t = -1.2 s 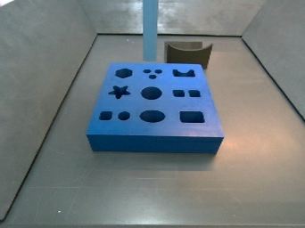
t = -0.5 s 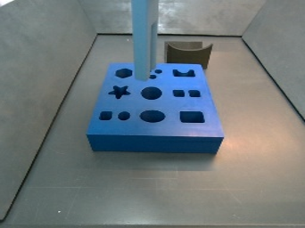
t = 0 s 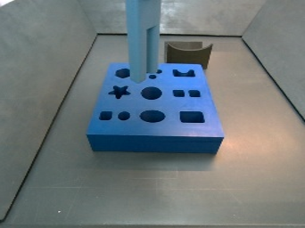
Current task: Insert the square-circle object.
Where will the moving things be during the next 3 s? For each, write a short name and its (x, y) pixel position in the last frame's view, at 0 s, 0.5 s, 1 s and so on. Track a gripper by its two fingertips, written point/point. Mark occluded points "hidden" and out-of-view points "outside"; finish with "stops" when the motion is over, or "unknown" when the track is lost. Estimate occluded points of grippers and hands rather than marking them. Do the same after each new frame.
light blue square-circle peg: (144, 21) (140, 28) (137, 45) (133, 65) (121, 71) (111, 78) (111, 86)
gripper: outside (144, 1)/outside (135, 25)/(131, 14) (130, 52)/(134, 39) (110, 58)/(114, 45) (102, 62)/(105, 48) (102, 72)/(107, 58)

